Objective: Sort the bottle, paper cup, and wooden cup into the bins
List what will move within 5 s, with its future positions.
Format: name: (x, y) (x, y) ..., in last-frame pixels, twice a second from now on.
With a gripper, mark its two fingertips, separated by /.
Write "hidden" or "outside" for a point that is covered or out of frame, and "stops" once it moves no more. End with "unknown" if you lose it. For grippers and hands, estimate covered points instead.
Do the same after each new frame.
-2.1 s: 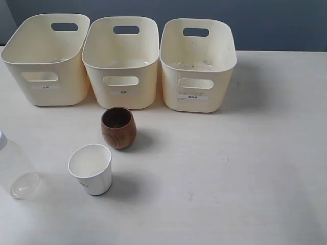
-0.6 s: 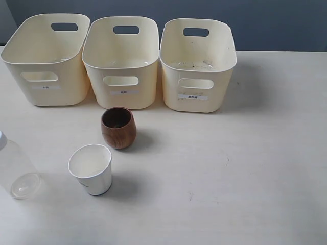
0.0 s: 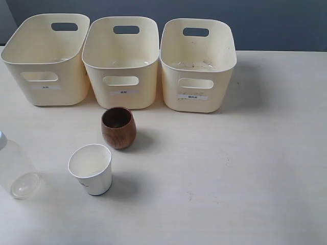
white paper cup: (91, 169) (91, 169) (91, 169) (91, 169) (92, 169) (95, 168) (90, 131) (88, 54) (98, 24) (106, 21) (114, 17)
black robot gripper: outside outside (126, 128)/(103, 87) (107, 161)/(84, 133) (96, 193)/(75, 171) (98, 208)/(82, 183) (97, 184)/(89, 151) (104, 125)/(98, 80) (107, 90)/(102, 47) (103, 69)/(103, 36) (100, 48)/(103, 24)

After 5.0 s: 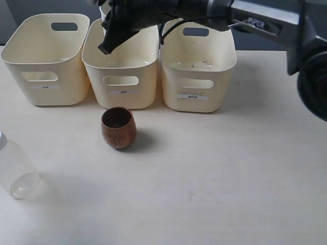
white paper cup: (114, 17) (125, 46) (120, 55) (116, 63) (114, 67) hidden hidden hidden (114, 67) stops
brown wooden cup: (119, 128) (119, 128) (119, 128) (119, 128) (119, 128) (119, 128) (117, 119) (114, 104) (63, 34) (61, 38) (60, 42)
black robot gripper: (100, 48)/(103, 24) (108, 69)/(113, 52) (105, 51)/(107, 36) (102, 32)/(100, 20) (92, 71)/(84, 67) (95, 126)/(88, 114) (99, 134)/(93, 115) (98, 128)/(95, 106) (57, 70)/(56, 40) (57, 71)/(55, 44) (56, 71)/(53, 47)

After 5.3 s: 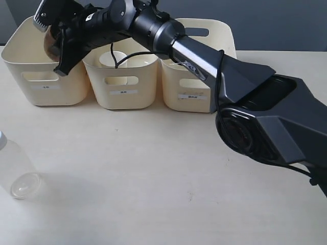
brown wooden cup: (59, 44) hidden hidden hidden hidden hidden (64, 72) (64, 72) (64, 72) (64, 72) hidden
clear plastic bottle with white cap: (15, 166) (15, 166) (15, 166) (15, 166) (15, 166) (15, 166) (15, 166) (15, 166) (14, 165) (14, 164) (12, 105)
black robot gripper: (55, 71)/(52, 50) (58, 74)/(49, 60) (60, 77)/(47, 71) (56, 89)/(44, 83) (42, 116)/(40, 95) (16, 136)/(19, 102) (1, 149)/(2, 109) (0, 157)/(0, 117) (0, 158)/(0, 127) (0, 155)/(0, 133) (0, 95)/(0, 71)

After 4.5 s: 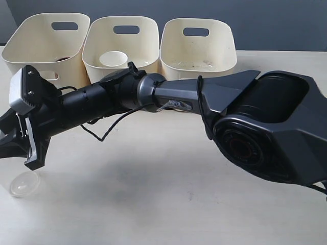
clear plastic bottle with white cap: (14, 164) (12, 105) (71, 20) (149, 18) (199, 13) (198, 25) (190, 42) (190, 54) (191, 60) stops
black robot gripper: (0, 155)/(0, 133) (0, 95)/(0, 71) outside (171, 0)/(171, 0) (190, 0)/(190, 0) (189, 10)/(190, 5) (181, 24)/(183, 17) (181, 33)/(187, 25) (185, 25)/(194, 17) (196, 4)/(198, 0) outside

